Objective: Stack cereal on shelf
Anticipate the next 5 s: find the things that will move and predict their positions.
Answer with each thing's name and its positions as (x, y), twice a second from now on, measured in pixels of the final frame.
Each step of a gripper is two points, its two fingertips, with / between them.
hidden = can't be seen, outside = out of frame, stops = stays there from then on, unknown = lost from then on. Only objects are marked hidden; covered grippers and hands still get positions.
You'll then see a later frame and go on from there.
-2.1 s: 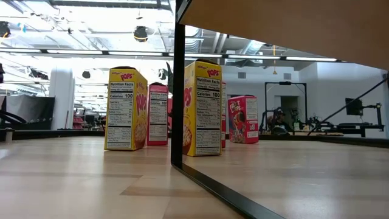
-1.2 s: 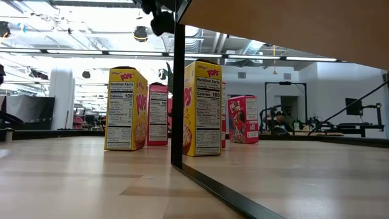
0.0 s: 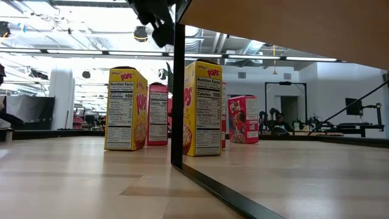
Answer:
yellow Corn Pops cereal box: (200, 109) (200, 109) (200, 109) (200, 109) (200, 109) (201, 109) (203, 109) (203, 108) (202, 92) (203, 71) hidden
robot's left gripper: (181, 43)/(172, 21) (171, 36)/(155, 9) (155, 33)/(133, 4) (190, 29)/(163, 6) (221, 45)/(188, 34) (225, 79)/(190, 70) (219, 98)/(189, 92) (214, 102)/(198, 96) (212, 94)/(202, 89) (208, 36)/(206, 28) outside

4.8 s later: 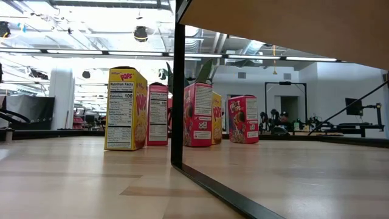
yellow Corn Pops cereal box: (126, 109) (126, 109) (102, 119) (83, 133) stops
robot's left gripper: outside outside outside (133, 10)/outside (100, 70)/(107, 61) (109, 86)/(115, 62) (123, 112)/(124, 102) (103, 121)/(105, 118) (107, 97)/(108, 93) (102, 98)/(103, 96) (96, 111)/(96, 111)
robot's right gripper: outside outside outside outside outside outside outside outside outside (179, 23)/(186, 33) (167, 70)/(173, 76)

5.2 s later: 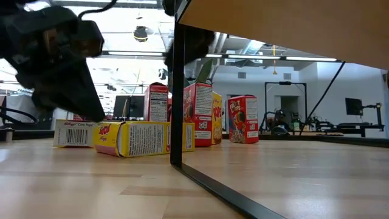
yellow Corn Pops cereal box: (143, 139) (139, 100) (141, 101) (143, 101) (148, 101) (157, 103) (165, 103) (169, 102) stops
yellow Corn Pops cereal box: (83, 133) (84, 133) (86, 133) (89, 133) stops
robot's left gripper: (104, 119)/(104, 119) (117, 141)/(117, 141) (123, 141)/(123, 141) (134, 133)/(134, 133) (144, 132)/(144, 132) (149, 132)/(149, 132) (162, 122)/(162, 122) (165, 121)/(165, 121) (166, 121)/(166, 121) (167, 120)/(167, 120) (167, 119)/(167, 119)
robot's right gripper: (162, 73)/(167, 79) (167, 80)/(167, 80) (166, 59)/(167, 64) (172, 24)/(169, 37) (172, 17)/(162, 29) (180, 28)/(165, 40) (187, 47)/(170, 57) (186, 65)/(167, 74) (188, 67)/(168, 78) (175, 60)/(158, 74) (177, 64)/(159, 79)

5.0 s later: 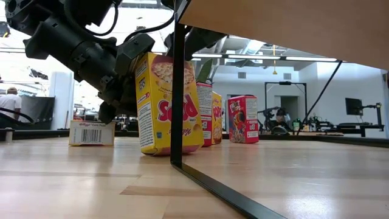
yellow Corn Pops cereal box: (168, 104) (168, 104) (168, 104) (176, 97) (182, 92) hidden hidden hidden hidden hidden hidden
robot's left gripper: (167, 119)/(167, 119) (168, 118)/(168, 118) (168, 118)/(168, 118) (168, 118)/(168, 118) (166, 114)/(171, 107) (175, 42)/(180, 20) outside outside outside outside outside
robot's right gripper: (177, 64)/(159, 79) (173, 83)/(157, 95) (174, 85)/(161, 96) (172, 87)/(163, 94) (191, 53)/(182, 64) outside/(208, 0) outside outside outside outside outside

